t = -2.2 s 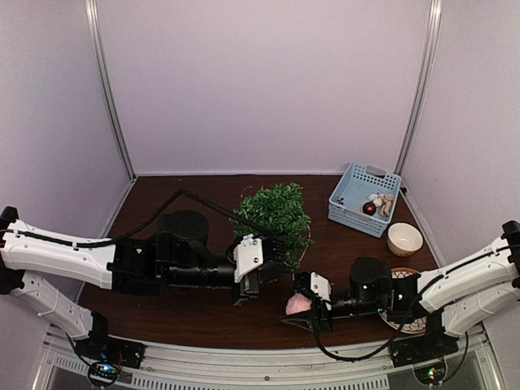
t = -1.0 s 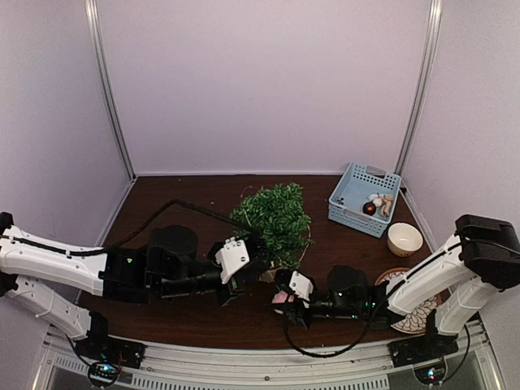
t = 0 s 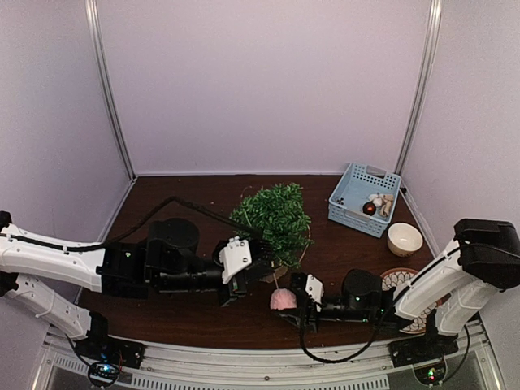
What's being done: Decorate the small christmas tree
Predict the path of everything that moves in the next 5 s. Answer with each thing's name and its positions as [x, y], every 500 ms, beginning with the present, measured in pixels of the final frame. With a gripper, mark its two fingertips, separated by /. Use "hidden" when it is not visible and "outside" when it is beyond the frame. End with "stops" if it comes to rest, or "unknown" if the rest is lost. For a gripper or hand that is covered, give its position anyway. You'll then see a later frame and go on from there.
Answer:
pink pom-pom ornament: [283, 301] [279, 293] [279, 284] [276, 280] [276, 280] [277, 278] stops
robot's left gripper: [272, 270]/[272, 270] [254, 258]/[255, 258] [245, 259]/[245, 259] [245, 264]/[245, 264] [251, 274]/[251, 274] [256, 281]/[256, 281] [261, 283]/[261, 283] [262, 280]/[262, 280] [266, 287]/[266, 287] [266, 280]/[266, 280] [266, 273]/[266, 273]
robot's right gripper: [272, 313]/[276, 297] [268, 302]/[272, 293] [269, 292]/[274, 284] [267, 286]/[272, 279] [267, 287]/[273, 281] [268, 285]/[273, 279] [267, 282]/[273, 276] stops

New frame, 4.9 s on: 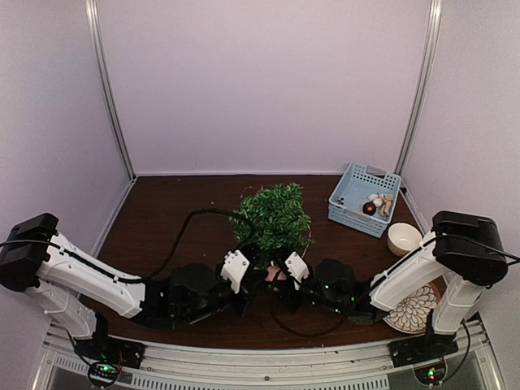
pink pom-pom ornament: [276, 275] [275, 275] [276, 279] [268, 285] [260, 291] [263, 292] [254, 292] [256, 292] [256, 292] [260, 293] [255, 291]
robot's left gripper: [266, 273]/[266, 273] [260, 264]/[260, 264] [252, 262]/[252, 263] [254, 265]/[254, 265] [254, 267]/[254, 267] [239, 261]/[248, 269] [203, 246]/[217, 251] [204, 250]/[215, 252] [232, 265]/[239, 267] [244, 260]/[248, 260] [246, 258]/[249, 259]
robot's right gripper: [265, 281]/[271, 276] [266, 283]/[271, 277] [267, 286]/[273, 280] [264, 290]/[273, 280] [259, 296]/[277, 274] [269, 297]/[285, 274] [298, 275]/[315, 255] [329, 225]/[344, 221] [307, 253]/[317, 252] [294, 255]/[300, 256] [286, 256]/[291, 257]

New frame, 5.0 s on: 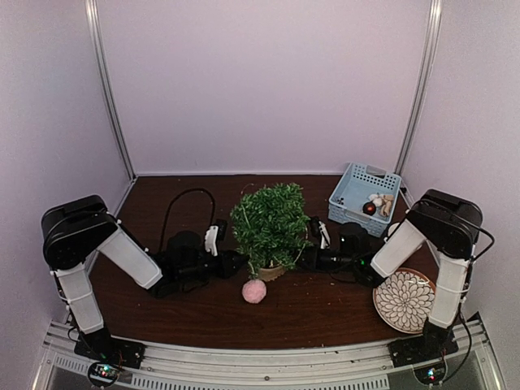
pink pom-pom ornament: [254, 291] [245, 286] [236, 280] [230, 277] [228, 276] [231, 280] stops
shiny red bauble: [369, 209] [369, 209] [369, 209] [369, 209] hidden [369, 209] [369, 209] [369, 209] [369, 209] [364, 184] [343, 173]
robot's left gripper: [246, 258]/[249, 258] [241, 247]/[245, 247] [239, 245]/[244, 245] [225, 239]/[233, 239] [195, 226]/[210, 224] [182, 217]/[201, 217] [182, 220]/[201, 220] [182, 220]/[201, 221] [182, 218]/[201, 219] [176, 210]/[196, 211] [178, 211]/[197, 214]
robot's right gripper: [286, 256]/[290, 257] [277, 265]/[281, 266] [276, 269]/[281, 270] [287, 269]/[295, 270] [316, 235]/[327, 235] [364, 169]/[379, 171] [361, 201]/[378, 199] [361, 208]/[377, 206] [363, 210]/[375, 209] [358, 181]/[370, 180] [331, 169]/[343, 164]

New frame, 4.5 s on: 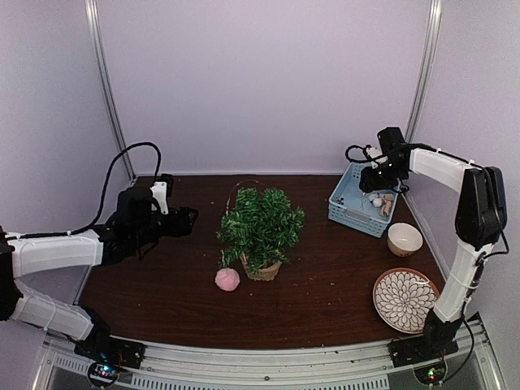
shiny red bauble: [366, 185] [345, 174] [321, 169] [289, 184] [282, 179] [285, 177] [285, 176] [289, 166] [290, 164] stops
robot's left gripper: [177, 211]/[197, 213] [177, 211]/[197, 213] [180, 210]/[199, 213] [182, 208]/[200, 212] [182, 209]/[201, 212] [183, 208]/[201, 212] [187, 197]/[204, 209] [204, 185]/[219, 203] [249, 182]/[256, 202] [263, 193]/[268, 210] [270, 189]/[276, 208]
robot's right gripper: [361, 187]/[373, 186] [334, 168]/[346, 164] [320, 175]/[327, 167] [289, 192]/[294, 180] [279, 187]/[286, 176] [283, 184]/[291, 172] [283, 183]/[292, 173] [285, 175]/[294, 166] [287, 172]/[295, 163] stops

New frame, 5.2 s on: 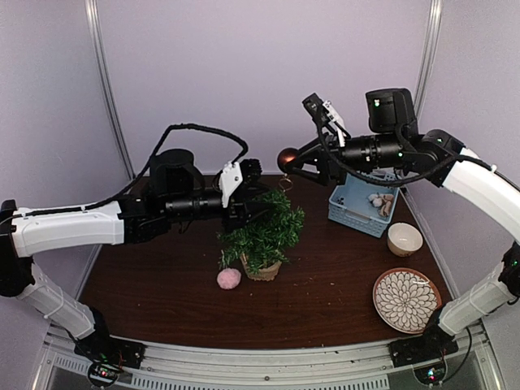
shiny red bauble: [288, 160] [288, 159] [287, 160] [286, 165] [286, 171] [286, 173] [286, 178] [286, 179] [290, 170] [294, 168] [298, 165]
robot's left gripper: [271, 191]/[276, 207] [275, 193]/[280, 208] [281, 197]/[281, 197] [280, 203]/[280, 203] [276, 206]/[276, 206] [277, 209]/[278, 209] [277, 211]/[277, 211] [276, 212]/[276, 212] [278, 206]/[278, 207] [279, 207]/[279, 207] [282, 209]/[282, 210]
robot's right gripper: [286, 168]/[293, 158] [286, 167]/[292, 157] [285, 167]/[291, 157] [283, 172]/[291, 162] [282, 177]/[290, 168] [282, 181]/[291, 171] [281, 185]/[290, 176] [280, 188]/[290, 179] [286, 175]/[295, 166] [287, 179]/[296, 170] [295, 171]/[304, 162]

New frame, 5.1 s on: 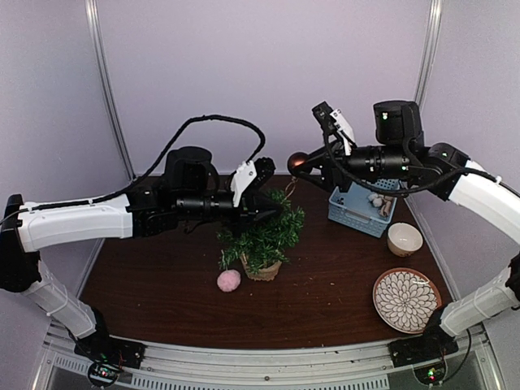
shiny red bauble: [299, 164] [293, 172] [289, 176] [288, 177] [288, 178] [288, 176] [288, 173] [285, 178] [285, 182] [293, 201] [299, 213]
robot's left gripper: [282, 209]/[282, 209] [279, 208]/[279, 208] [278, 207]/[278, 207] [277, 215]/[278, 215] [275, 212]/[275, 212] [274, 213]/[274, 214] [272, 214]/[272, 214] [272, 215]/[272, 215] [272, 214]/[273, 214] [272, 215]/[274, 217] [271, 212]/[275, 221]
robot's right gripper: [294, 172]/[303, 162] [288, 179]/[297, 170] [284, 184]/[293, 175] [283, 185]/[292, 176] [283, 185]/[292, 176] [283, 185]/[293, 176] [283, 180]/[293, 171] [279, 184]/[290, 176] [280, 189]/[290, 180] [284, 187]/[297, 176] [288, 186]/[305, 173]

